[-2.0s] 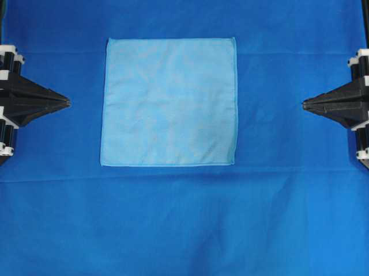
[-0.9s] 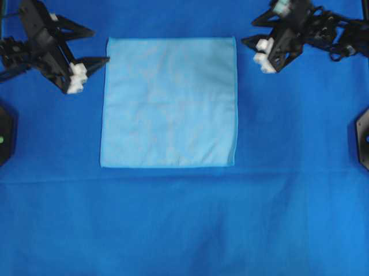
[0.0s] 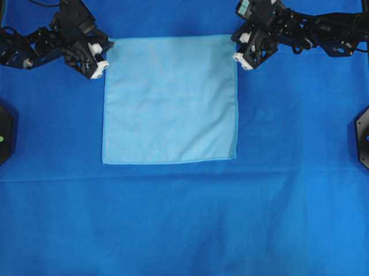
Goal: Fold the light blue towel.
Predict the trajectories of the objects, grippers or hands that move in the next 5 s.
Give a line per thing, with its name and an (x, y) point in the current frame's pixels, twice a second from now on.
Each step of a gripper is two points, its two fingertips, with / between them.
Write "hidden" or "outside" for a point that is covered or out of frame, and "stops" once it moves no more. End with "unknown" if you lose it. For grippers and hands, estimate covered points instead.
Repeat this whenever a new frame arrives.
light blue towel: (171, 99) (171, 99) (171, 105) (171, 112) (171, 120) (170, 126) stops
robot's left gripper: (109, 34)/(116, 44) (112, 37)/(114, 41) (113, 27)/(115, 31) (113, 58)/(114, 63) (111, 114)/(111, 118) (108, 147)/(108, 152) (109, 145)/(109, 154) (112, 114)/(112, 148) (112, 81)/(118, 112) (113, 83)/(119, 111) (115, 93)/(117, 100)
robot's right gripper: (230, 41)/(238, 29) (231, 38)/(236, 30) (234, 30)/(240, 21) (234, 49)/(239, 40) (231, 117)/(234, 106) (231, 143)/(233, 132) (230, 148)/(234, 130) (229, 147)/(234, 114) (225, 110)/(236, 81) (224, 111)/(235, 83) (227, 99)/(231, 90)

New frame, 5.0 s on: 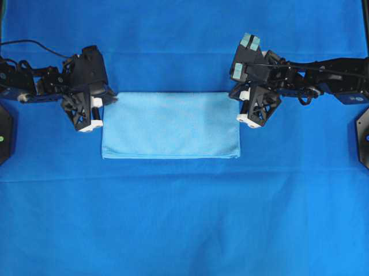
light blue towel: (171, 125) (170, 124) (175, 100) (182, 100) (194, 99) (220, 96) (246, 92) (248, 94) (232, 100) (224, 102) (220, 103)
robot's left gripper: (115, 94)/(117, 100) (115, 91)/(116, 96) (114, 83)/(114, 88) (110, 86)/(111, 91) (154, 143)/(152, 149) (203, 162)/(201, 168) (246, 151)/(245, 157) (287, 159)/(286, 165) (231, 161)/(230, 166) (206, 162)/(205, 167) (203, 154)/(200, 178)
robot's right gripper: (228, 99)/(231, 90) (229, 98)/(233, 89) (239, 83)/(242, 73) (244, 77)/(247, 66) (223, 32)/(227, 21) (194, 15)/(199, 4) (233, 13)/(238, 2) (261, 23)/(266, 12) (210, 33)/(214, 23) (199, 33)/(203, 23) (193, 41)/(205, 11)

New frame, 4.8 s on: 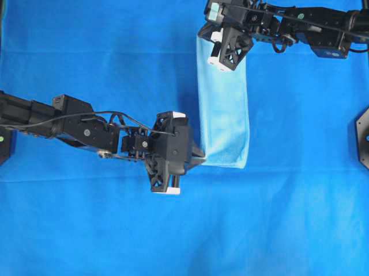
light blue towel: (223, 102) (214, 105) (214, 105) (214, 105) (214, 105) (214, 105) (215, 105) (216, 102) (214, 95) (211, 87) (212, 96)
robot's left gripper: (206, 161)/(205, 168) (190, 140)/(186, 171) (163, 110)/(160, 143) (136, 74)/(140, 107) (147, 72)/(151, 104) (179, 41)/(188, 70) (185, 26)/(197, 51) (190, 42)/(192, 47) (188, 28)/(190, 33) (189, 22)/(191, 27) (184, 45)/(186, 51)
robot's right gripper: (197, 36)/(202, 23) (193, 41)/(205, 11) (231, 48)/(245, 15) (265, 83)/(277, 52) (262, 80)/(274, 50) (239, 48)/(255, 23) (234, 50)/(249, 28) (239, 45)/(245, 37) (239, 38)/(246, 30) (241, 25)/(248, 16) (247, 49)/(253, 39)

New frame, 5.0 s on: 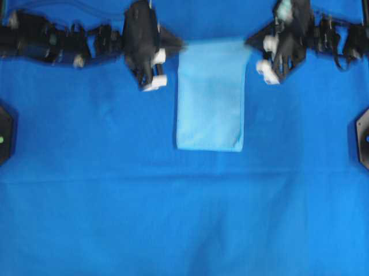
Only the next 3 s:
light blue towel: (212, 95) (211, 114) stops
robot's left gripper: (185, 44)/(186, 50) (180, 111)/(180, 117) (178, 134)/(178, 139) (180, 126)/(179, 147) (174, 117)/(171, 146) (127, 94)/(124, 129) (70, 90)/(67, 127)
robot's right gripper: (247, 48)/(253, 38) (249, 106)/(253, 96) (243, 129)/(247, 119) (237, 140)/(247, 111) (241, 145)/(248, 113) (274, 125)/(279, 86) (311, 121)/(315, 81)

